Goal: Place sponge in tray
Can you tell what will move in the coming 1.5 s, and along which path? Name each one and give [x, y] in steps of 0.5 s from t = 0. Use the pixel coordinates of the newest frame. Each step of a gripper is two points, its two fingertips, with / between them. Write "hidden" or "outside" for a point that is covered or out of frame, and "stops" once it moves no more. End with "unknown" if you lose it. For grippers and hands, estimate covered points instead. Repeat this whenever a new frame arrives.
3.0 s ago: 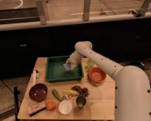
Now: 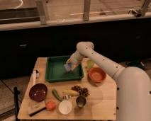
blue sponge: [68, 67] [68, 67] [69, 67] [73, 73]
robot's right gripper: [72, 72]/[67, 66] [72, 72]/[67, 66] [74, 73]/[66, 63] [75, 73]/[67, 62]

